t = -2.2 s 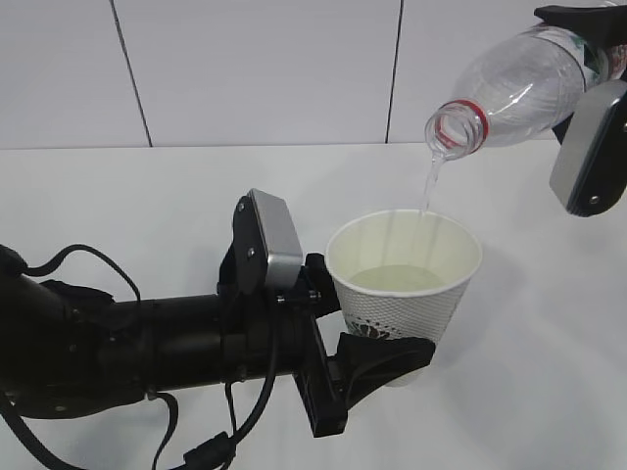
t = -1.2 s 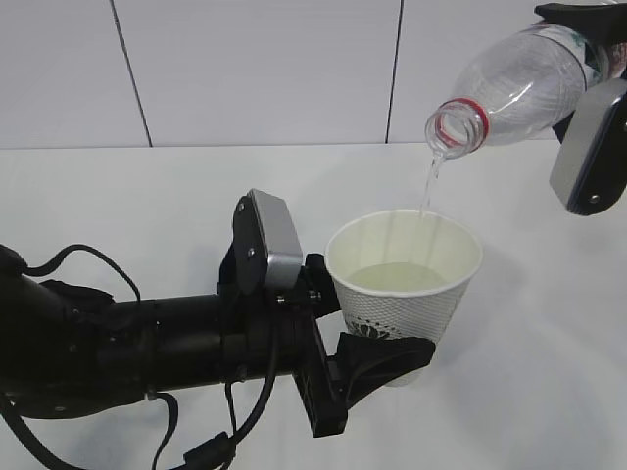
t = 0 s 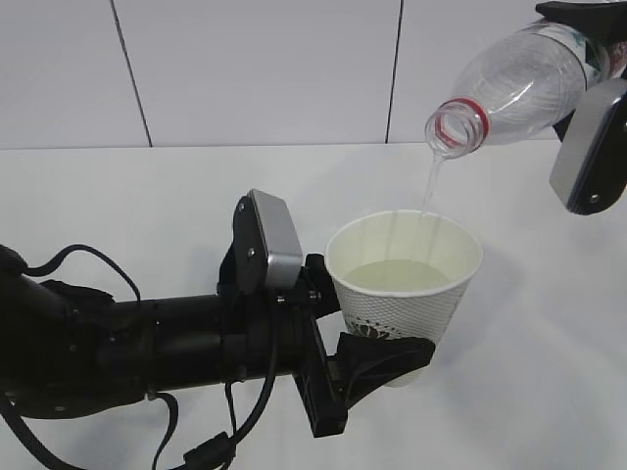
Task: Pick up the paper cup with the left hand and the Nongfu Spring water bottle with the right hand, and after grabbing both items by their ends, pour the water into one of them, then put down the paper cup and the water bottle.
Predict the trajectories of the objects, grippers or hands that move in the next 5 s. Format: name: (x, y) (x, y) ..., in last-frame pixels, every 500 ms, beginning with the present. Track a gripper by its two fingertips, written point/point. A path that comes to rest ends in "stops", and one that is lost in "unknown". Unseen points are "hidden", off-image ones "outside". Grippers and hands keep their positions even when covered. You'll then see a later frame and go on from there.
clear water bottle with red label: (536, 81) (536, 80) (536, 79) (536, 78) (536, 77) (538, 67) (542, 52) (550, 40) (560, 27) (567, 19) (579, 15)
robot's right gripper: (525, 71)/(544, 11) (525, 70)/(544, 10) (525, 70)/(544, 10) (524, 70)/(542, 10) (523, 70)/(543, 10) (521, 71)/(546, 9) (518, 70)/(549, 9) (516, 70)/(551, 10) (514, 69)/(552, 12) (512, 67)/(554, 15) (512, 63)/(557, 19)

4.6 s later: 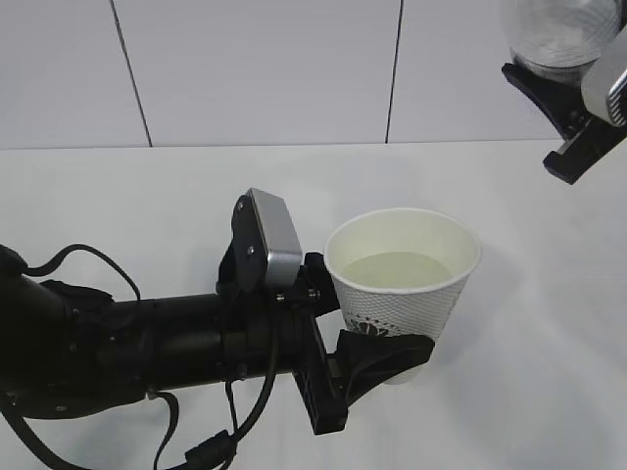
clear water bottle with red label: (568, 18) (581, 15) (599, 19) (614, 25) (625, 39) (624, 63) (600, 91) (581, 119) (570, 141) (555, 147) (544, 163)
robot's right gripper: (512, 66)/(554, 15) (513, 61)/(559, 18) (538, 59)/(587, 26) (563, 55)/(614, 35) (586, 63)/outside (581, 86)/outside (552, 122)/(599, 116) (534, 149)/(578, 143) (525, 171)/(567, 166) (512, 174)/(551, 169) (501, 190)/(539, 185)

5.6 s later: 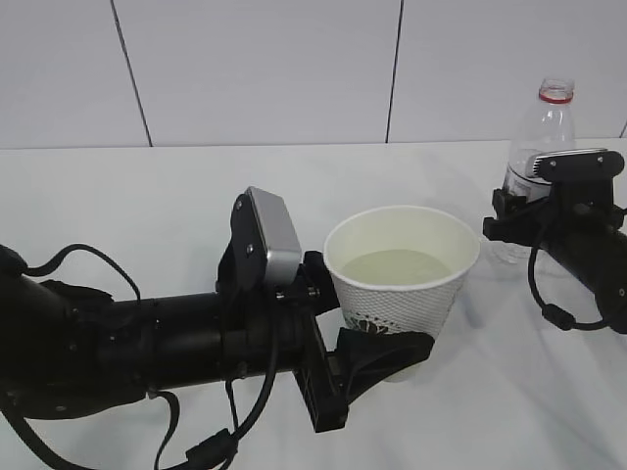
white paper cup: (400, 286) (400, 286) (400, 286) (400, 286) (400, 286) (400, 286) (386, 264) (359, 226) (321, 196) (268, 171) (208, 148)
clear water bottle with red label: (536, 176) (541, 186) stops
robot's left gripper: (395, 292)/(425, 343) (395, 292)/(425, 343) (395, 292)/(425, 343) (395, 292)/(425, 343) (395, 292)/(425, 343) (395, 292)/(425, 343) (387, 277)/(419, 321) (353, 234)/(391, 266) (318, 208)/(357, 234) (264, 183)/(301, 201) (217, 166)/(254, 179)
robot's right gripper: (498, 200)/(535, 195) (498, 208)/(550, 207) (500, 214)/(553, 212) (517, 200)/(574, 200) (538, 204)/(598, 204) (548, 216)/(607, 214) (541, 217)/(599, 214) stops

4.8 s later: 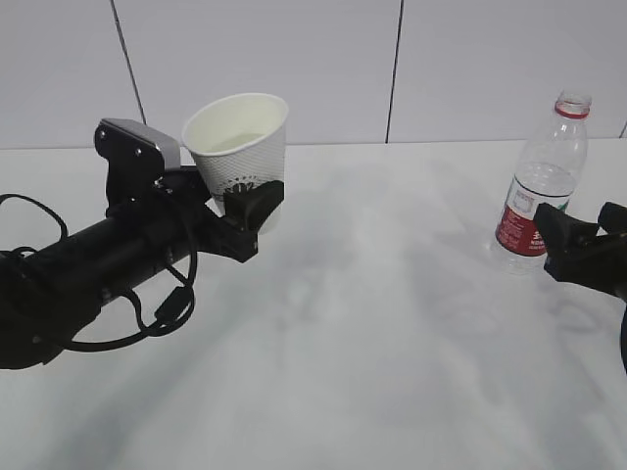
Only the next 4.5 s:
white paper cup: (241, 158) (172, 138) (111, 126) (59, 122) (37, 132) (39, 151) (56, 158) (72, 165) (81, 178) (83, 183)
robot's left gripper: (243, 175)/(280, 190) (179, 156)/(217, 165) (116, 145)/(156, 148) (59, 141)/(101, 139) (36, 150)/(79, 145) (43, 174)/(85, 169) (60, 166)/(100, 162) (74, 179)/(112, 176) (83, 198)/(119, 194) (82, 198)/(126, 194)

